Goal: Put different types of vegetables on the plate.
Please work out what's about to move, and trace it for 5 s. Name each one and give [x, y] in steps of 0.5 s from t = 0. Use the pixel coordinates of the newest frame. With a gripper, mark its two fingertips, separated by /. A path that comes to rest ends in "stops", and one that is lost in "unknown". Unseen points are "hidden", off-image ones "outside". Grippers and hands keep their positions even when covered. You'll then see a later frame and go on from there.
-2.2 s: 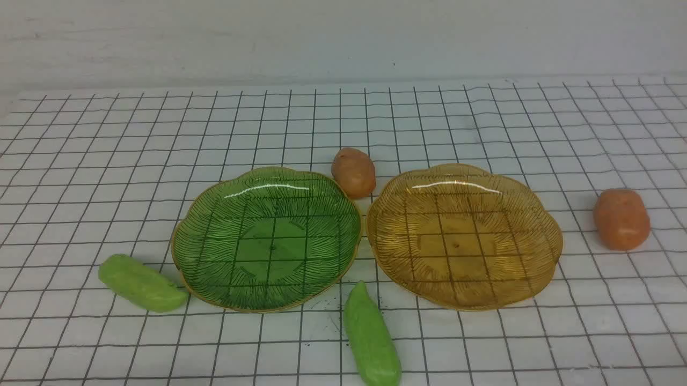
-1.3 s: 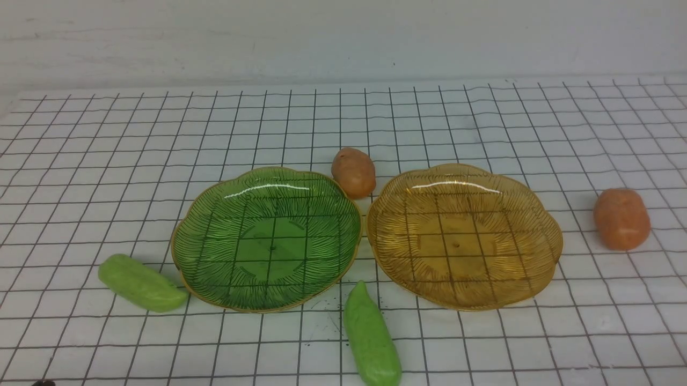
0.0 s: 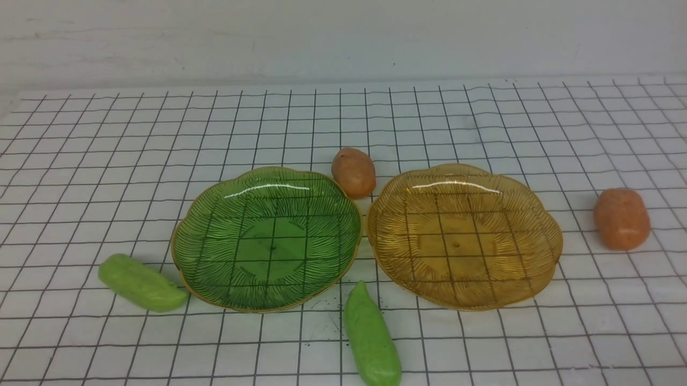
light green cucumber: [142, 283] [142, 283] [142, 283] [142, 283] [142, 283] [142, 283] [142, 283] [133, 287] [146, 250] [183, 215] [228, 227]
robot's left gripper: outside outside outside [81, 283]/[81, 283] [120, 255]/[123, 255] [90, 244]/[137, 220] [101, 281]/[148, 254] [107, 294]/[153, 268] [68, 277]/[103, 266] [198, 200]/[227, 203] [210, 203]/[260, 209]
robot's right gripper: outside outside outside outside outside outside outside outside outside [680, 248]/[680, 248] [664, 269]/[664, 269]

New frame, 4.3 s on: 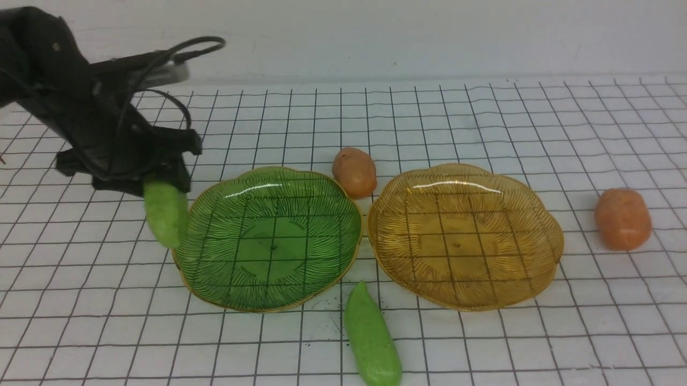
light green cucumber: [165, 210] [210, 222] [254, 235] [251, 235] stops
pointed green cucumber: [371, 337] [371, 337] [371, 337] [371, 337] [370, 338] [376, 303] [322, 237] [285, 217] [289, 230] stops
large potato: [623, 219] [623, 219] [623, 219] [623, 219] [623, 219] [623, 219] [623, 219] [623, 219] [623, 219] [623, 219] [602, 198]
amber plate: [465, 237] [465, 237] [465, 237] [465, 237] [465, 237] [471, 231] [474, 226] stops
robot's left gripper: [148, 191]/[180, 186] [212, 212]/[255, 219] [289, 226]/[294, 227] [370, 308]/[393, 321] [342, 330]/[399, 356] [359, 320]/[394, 335] [301, 200]/[339, 208] [280, 225]/[316, 229] [267, 229]/[307, 240] [278, 199]/[278, 199] [273, 194]/[273, 194]
robot's right gripper: outside [666, 263]/[666, 263] [661, 277]/[661, 277] [662, 285]/[662, 285] [661, 288]/[662, 288] [661, 290]/[661, 290] [663, 292]/[663, 292] outside outside [649, 182]/[681, 192] [598, 209]/[651, 225]

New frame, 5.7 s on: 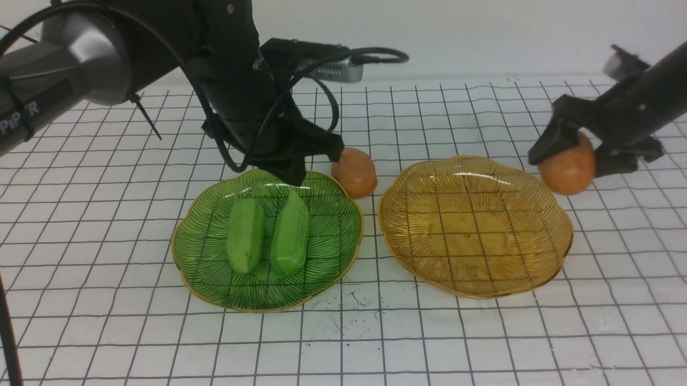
large potato: [567, 163] [547, 187] [527, 210] [511, 230] [514, 232] [516, 235] [514, 235] [507, 234] stops
small potato: [353, 173] [353, 173] [353, 173] [359, 175] [387, 186] [415, 197] [430, 209] [427, 223] [422, 225] [430, 224] [430, 224]
robot's left gripper: [298, 180]/[298, 180] [329, 158]/[341, 160] [330, 157]/[374, 163] [338, 166]/[377, 171] [341, 107]/[375, 110] [425, 149]/[461, 155] [422, 165]/[470, 169] [446, 85]/[446, 85] [317, 170]/[317, 170] [153, 235]/[153, 235] [111, 276]/[111, 276]
robot's right gripper: [534, 161]/[569, 176] [482, 213]/[523, 214] [477, 193]/[526, 194] [515, 151]/[564, 148] [561, 113]/[615, 106] [581, 130]/[638, 123] outside outside outside outside outside

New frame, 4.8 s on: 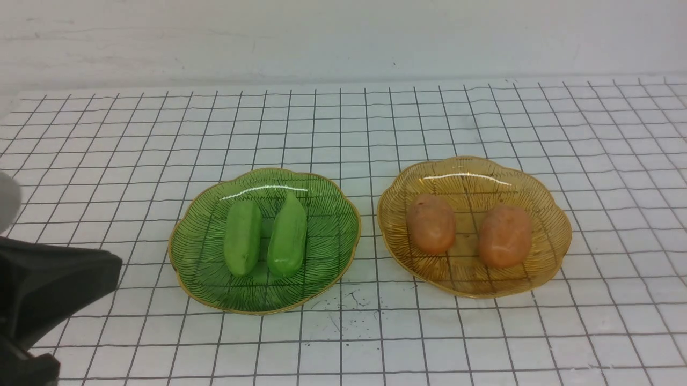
robot's left gripper: [115, 268]/[115, 268] [111, 277]/[111, 277] [73, 316]/[73, 316] outside stops

